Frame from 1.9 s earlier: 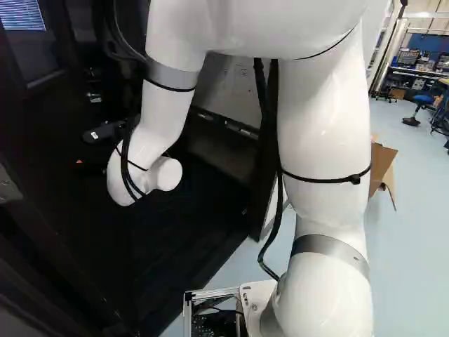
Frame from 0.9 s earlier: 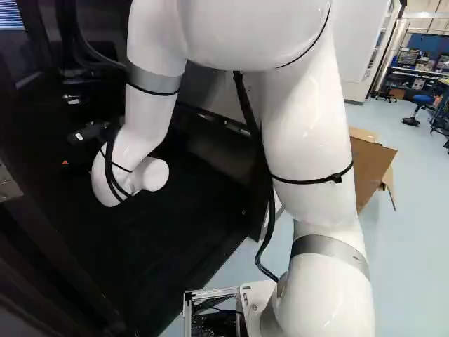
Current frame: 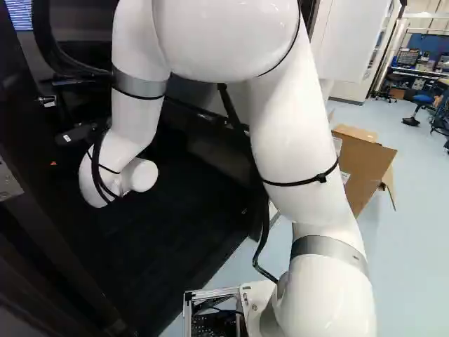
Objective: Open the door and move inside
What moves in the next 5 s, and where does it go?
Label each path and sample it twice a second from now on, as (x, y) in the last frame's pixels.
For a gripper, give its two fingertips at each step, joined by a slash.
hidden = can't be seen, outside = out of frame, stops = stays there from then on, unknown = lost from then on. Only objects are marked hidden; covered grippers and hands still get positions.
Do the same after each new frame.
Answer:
dark brown door: (37, 170) (32, 186) (33, 208) (37, 223) (41, 232) (44, 236) stops
robot's right gripper: (55, 162)/(95, 145) (47, 163)/(88, 145) (42, 164)/(84, 146) (51, 163)/(92, 145) (66, 162)/(106, 145) (76, 161)/(114, 144) (94, 155)/(130, 140) (126, 147)/(158, 136) (165, 142)/(194, 134) (199, 144)/(228, 139) (220, 148)/(249, 145)

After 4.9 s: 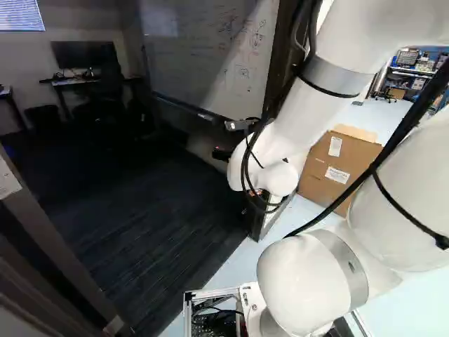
dark brown door: (44, 236) (44, 236) (44, 236) (44, 236) (44, 236) (55, 204) (70, 164) (96, 146) (123, 138) (126, 138) (110, 145)
robot's right gripper: (217, 147)/(246, 144) (229, 151)/(259, 149) (232, 153)/(263, 151) stops

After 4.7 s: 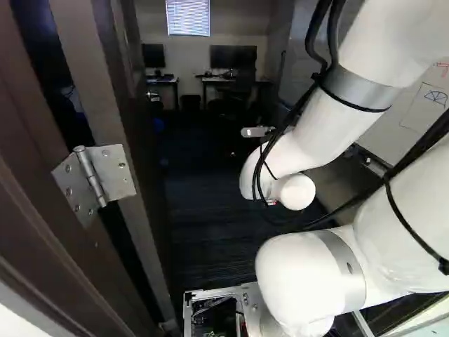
dark brown door: (121, 139) (103, 149) (86, 159) (78, 170) (73, 178) (69, 181) (63, 190) (56, 208) (45, 257) (29, 300) (10, 326)

